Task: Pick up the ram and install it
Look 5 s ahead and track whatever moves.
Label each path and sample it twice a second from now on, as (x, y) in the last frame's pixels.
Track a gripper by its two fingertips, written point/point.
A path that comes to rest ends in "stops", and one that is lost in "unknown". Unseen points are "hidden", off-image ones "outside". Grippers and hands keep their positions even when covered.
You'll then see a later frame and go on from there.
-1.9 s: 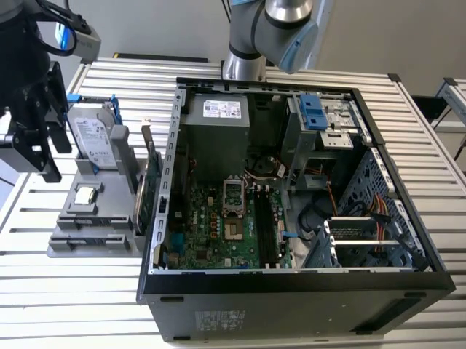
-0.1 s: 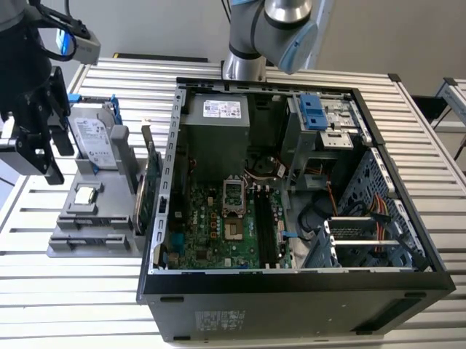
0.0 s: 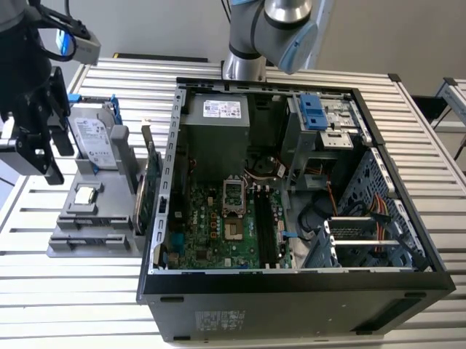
black robot gripper: (56, 182)/(67, 153) (56, 183)/(67, 154) (56, 184)/(67, 155) (56, 185)/(68, 156) (57, 187)/(69, 158) (58, 189)/(69, 160) (59, 190)/(71, 161) (60, 192)/(71, 163) (61, 194)/(72, 166) (62, 196)/(74, 168) (63, 198)/(75, 170)

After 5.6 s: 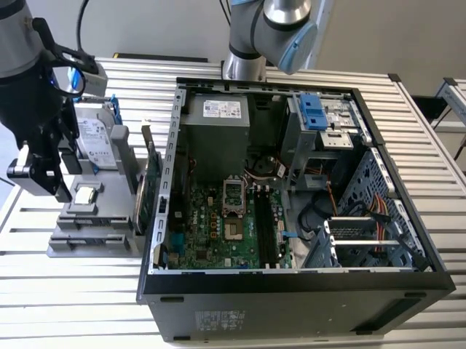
black robot gripper: (65, 200)/(76, 172) (66, 203)/(77, 175) (68, 205)/(79, 177) (69, 207)/(80, 179) (70, 209)/(80, 182) (71, 211)/(81, 184) (71, 215)/(82, 187) (71, 219)/(82, 190) (72, 222)/(82, 194) (73, 226)/(82, 198) (73, 228)/(83, 200)

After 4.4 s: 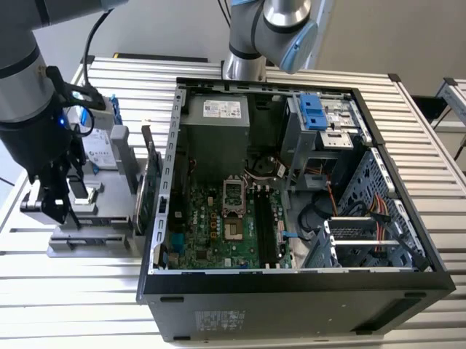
black robot gripper: (73, 225)/(82, 197) (73, 228)/(83, 200) (73, 231)/(83, 202) (74, 234)/(84, 205) (74, 237)/(84, 208) (75, 241)/(84, 211) (76, 242)/(85, 213) (78, 243)/(86, 215) (79, 245)/(87, 216) (80, 247)/(88, 218) (82, 249)/(90, 220)

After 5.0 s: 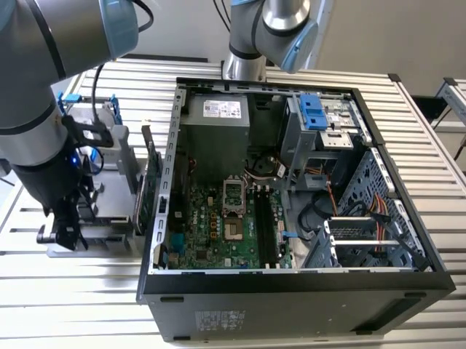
black robot gripper: (82, 249)/(90, 220) (83, 250)/(90, 222) (84, 252)/(91, 223) (85, 253)/(92, 225) (85, 255)/(93, 226) (86, 256)/(94, 228) (86, 257)/(94, 228) (86, 257)/(94, 229) (86, 258)/(94, 229) (86, 257)/(94, 231) (87, 254)/(93, 232)

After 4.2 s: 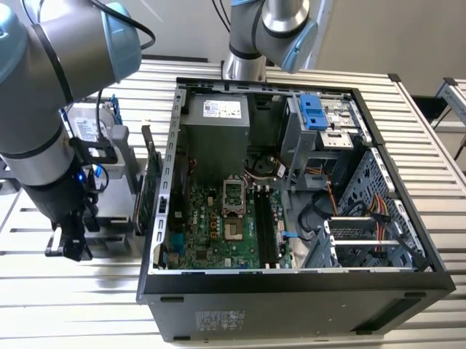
black robot gripper: (86, 258)/(94, 230) (87, 255)/(94, 231) (88, 253)/(93, 233) (88, 250)/(93, 234) (89, 249)/(92, 235) (89, 249)/(92, 235) (90, 246)/(92, 238) (90, 245)/(92, 239) stops

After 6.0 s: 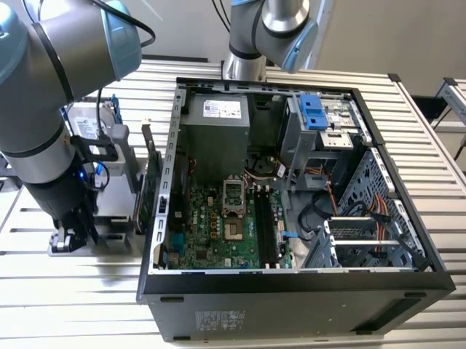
RAM stick: (90, 241) (89, 240) (88, 239) (88, 238) (87, 237) (86, 236) (86, 236) (86, 235) (85, 234) stops
black robot gripper: (91, 242)/(92, 239) (90, 241)/(91, 238) (90, 240)/(90, 237) (89, 239)/(90, 236) (88, 238)/(89, 235) (88, 237)/(88, 234) (87, 236)/(88, 233) (87, 236)/(88, 233) (86, 235)/(87, 232) stops

